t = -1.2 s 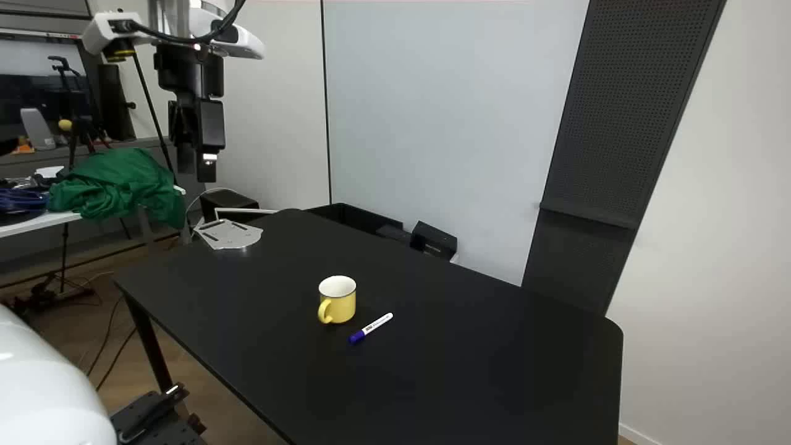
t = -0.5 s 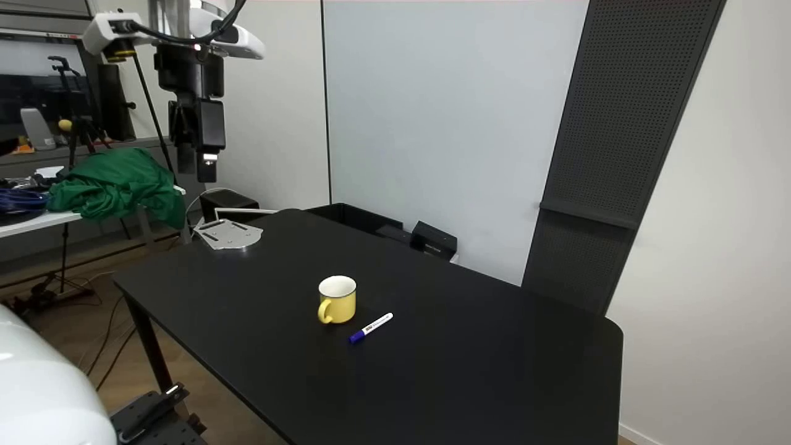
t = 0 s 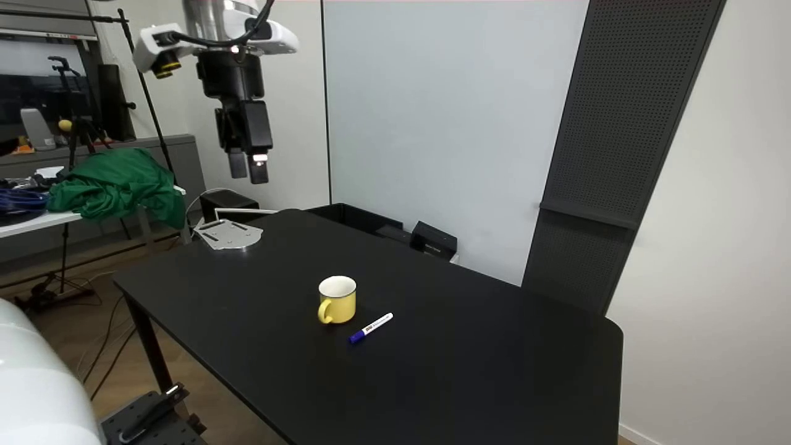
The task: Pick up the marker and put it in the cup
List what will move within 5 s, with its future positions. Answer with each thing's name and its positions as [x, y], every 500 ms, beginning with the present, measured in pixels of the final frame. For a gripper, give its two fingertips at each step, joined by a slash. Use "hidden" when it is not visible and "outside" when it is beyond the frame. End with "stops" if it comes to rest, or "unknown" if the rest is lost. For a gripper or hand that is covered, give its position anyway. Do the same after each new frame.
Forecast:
gripper: [260, 181]/[241, 176] [356, 196]/[335, 185] [383, 237]/[366, 215] [380, 287]/[363, 265] [379, 300]/[362, 278] [382, 300]/[362, 280] [406, 313]/[384, 293] [400, 318]/[379, 299] [395, 320]/[373, 303] [386, 326]/[369, 313] [378, 324]/[372, 320]

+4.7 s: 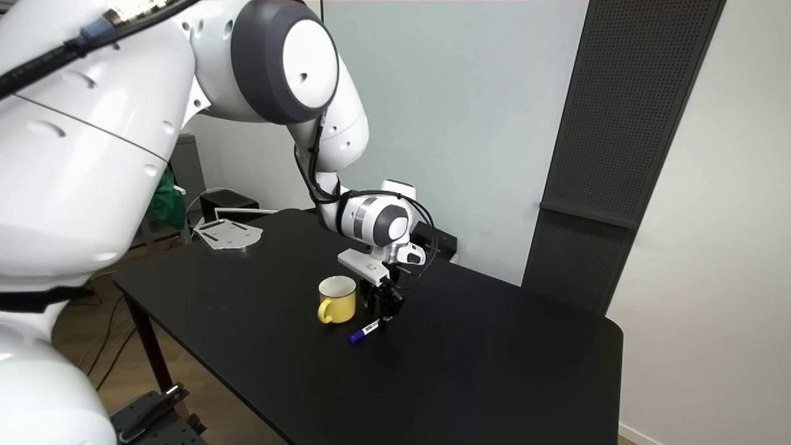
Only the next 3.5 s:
white marker with blue cap: [371, 328] [366, 325] [364, 304] [350, 276] [337, 267] [335, 270] [332, 277] [329, 276]
gripper: [382, 326]/[370, 317] [375, 324]/[371, 321] [376, 307]/[371, 304] [363, 278]/[358, 275] [346, 269]/[341, 266] [346, 274]/[341, 271] [342, 281]/[337, 279] [337, 280]/[332, 278]

